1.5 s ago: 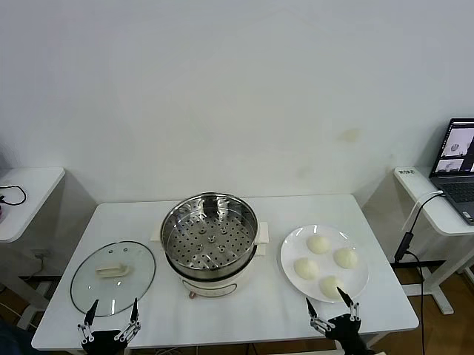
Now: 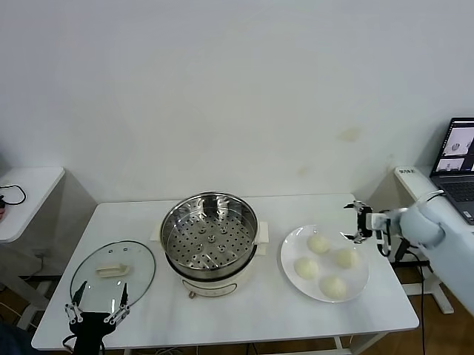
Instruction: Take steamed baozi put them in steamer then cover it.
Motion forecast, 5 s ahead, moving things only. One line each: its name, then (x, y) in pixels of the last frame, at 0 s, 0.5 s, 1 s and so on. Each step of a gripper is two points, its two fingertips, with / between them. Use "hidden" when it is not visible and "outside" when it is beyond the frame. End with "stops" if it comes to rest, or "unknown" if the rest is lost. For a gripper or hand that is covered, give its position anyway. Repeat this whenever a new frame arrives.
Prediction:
white baozi: (318, 244) (318, 244) (318, 244) (318, 244) (320, 239) (318, 223) (288, 183) (226, 181) (210, 204) (207, 212) (209, 212)
robot's left gripper: (85, 284)/(124, 285) (82, 279)/(122, 281) (79, 279)/(119, 281) (79, 279)/(119, 281) (79, 278)/(119, 280) (84, 277)/(123, 279) (86, 275)/(125, 277) (82, 275)/(121, 277) stops
robot's right gripper: (344, 210)/(344, 237) (327, 226)/(333, 251) (321, 230)/(327, 253) (319, 235)/(324, 254) (321, 235)/(325, 249) (316, 214)/(321, 229) (281, 173)/(286, 189) (222, 175)/(231, 190) (203, 200)/(216, 211) (201, 207)/(216, 215) (199, 200)/(222, 212)

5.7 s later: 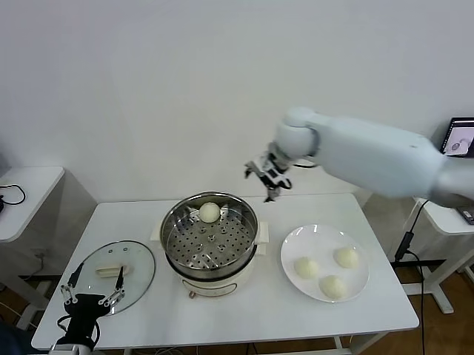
white baozi: (306, 268) (306, 268) (306, 268) (306, 268) (306, 267) (307, 260) (298, 232) (273, 190) (213, 200) (190, 223) (186, 230)
robot's left gripper: (80, 266)/(119, 269) (85, 264)/(123, 268) (80, 265)/(118, 268) (79, 266)/(118, 269) (80, 266)/(118, 269) (80, 266)/(119, 269) (82, 262)/(121, 266) (82, 259)/(120, 263) (75, 256)/(114, 260) stops
robot's right gripper: (256, 179)/(271, 204) (306, 216)/(317, 242) (309, 243)/(319, 269) (304, 252)/(313, 278) (303, 256)/(310, 278) (305, 253)/(311, 270) (304, 222)/(309, 240) (268, 180)/(273, 199) (212, 192)/(216, 211) (191, 213)/(194, 232) (185, 220)/(188, 239)

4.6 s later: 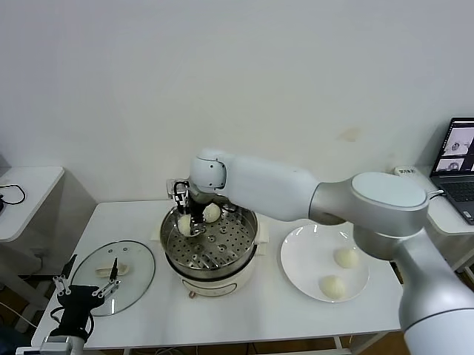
white baozi: (333, 287) (333, 287) (333, 287) (333, 287) (333, 287) (333, 287) (333, 287) (333, 287) (332, 286) (332, 273) (320, 230)
robot's left gripper: (74, 257)/(114, 260) (75, 256)/(115, 259) (75, 257)/(114, 260) (78, 255)/(118, 259) (84, 258)/(123, 263) (85, 263)/(124, 267) (83, 264)/(122, 269) (83, 264)/(121, 268) (83, 264)/(121, 268) (82, 262)/(121, 266) (82, 259)/(121, 264)
robot's right gripper: (189, 215)/(192, 234) (185, 220)/(188, 239) (193, 212)/(199, 237) (246, 200)/(257, 226) (311, 224)/(323, 251) (337, 259)/(349, 287) (338, 271)/(350, 299) (335, 274)/(344, 298) (333, 278)/(340, 296) (335, 266)/(341, 282) (326, 223)/(331, 240)

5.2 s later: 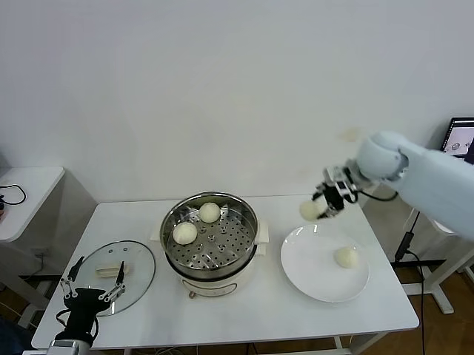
white baozi: (311, 210) (257, 193) (224, 225) (207, 246) (207, 254) stops
robot's left gripper: (82, 259)/(121, 263) (75, 260)/(115, 264) (66, 262)/(107, 265) (61, 264)/(103, 266) (62, 264)/(104, 266) (63, 260)/(104, 263) (69, 255)/(109, 259) (77, 255)/(116, 259) (74, 259)/(113, 263) (69, 261)/(109, 266) (69, 261)/(109, 266)
robot's right gripper: (313, 200)/(318, 217) (254, 185)/(261, 202) (210, 222)/(221, 236) (201, 243)/(216, 253) (200, 246)/(220, 258) (206, 228)/(231, 244) (268, 205)/(286, 230) (334, 223)/(345, 249) (359, 242)/(368, 268) (354, 245)/(361, 271) (347, 248)/(353, 269)

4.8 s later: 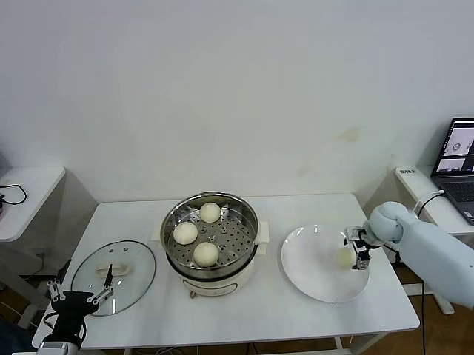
white baozi: (346, 257) (346, 257) (334, 233) (321, 209) (268, 199) (235, 213) (230, 229) stops
robot's left gripper: (68, 261)/(109, 266) (69, 262)/(109, 266) (70, 260)/(110, 264) (75, 256)/(114, 261) (74, 254)/(115, 259) (71, 254)/(112, 258) (71, 254)/(112, 259) (71, 254)/(112, 258) (72, 252)/(112, 256) (76, 254)/(115, 259) (78, 258)/(115, 264)
robot's right gripper: (348, 246)/(354, 270) (348, 249)/(354, 268) (351, 239)/(356, 258) (322, 201)/(327, 220) (265, 187)/(270, 208) (234, 204)/(237, 225) (234, 218)/(235, 238) (233, 217)/(235, 239) (234, 203)/(235, 230) (245, 182)/(236, 209) (283, 176)/(258, 195)

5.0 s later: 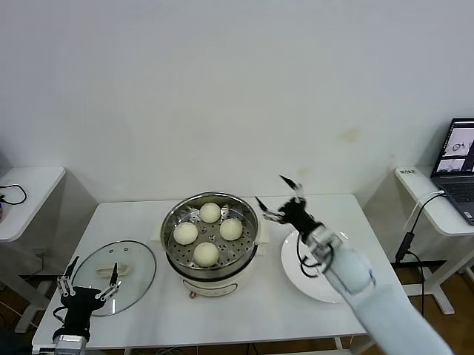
glass lid with cream handle: (113, 278) (113, 278) (113, 278) (113, 278) (113, 278) (113, 278) (113, 278) (113, 278) (110, 275) (108, 260) (107, 244)
robot's left gripper: (78, 258)/(115, 264) (77, 255)/(103, 271) (97, 258)/(103, 278) (108, 260)/(109, 280) (108, 251)/(109, 271) (108, 245)/(108, 265) (108, 243)/(109, 263) (109, 250)/(110, 259) (108, 255)/(109, 257) (93, 249)/(94, 250) (71, 224)/(72, 225)
robot's right gripper: (283, 176)/(258, 195) (365, 225)/(333, 230) (409, 256)/(373, 255) (415, 270)/(379, 267) (416, 277)/(380, 274) (414, 281)/(378, 278) (409, 284)/(373, 281) (406, 283)/(370, 280) (400, 283)/(365, 281) (393, 279)/(358, 278) (387, 276)/(353, 277)

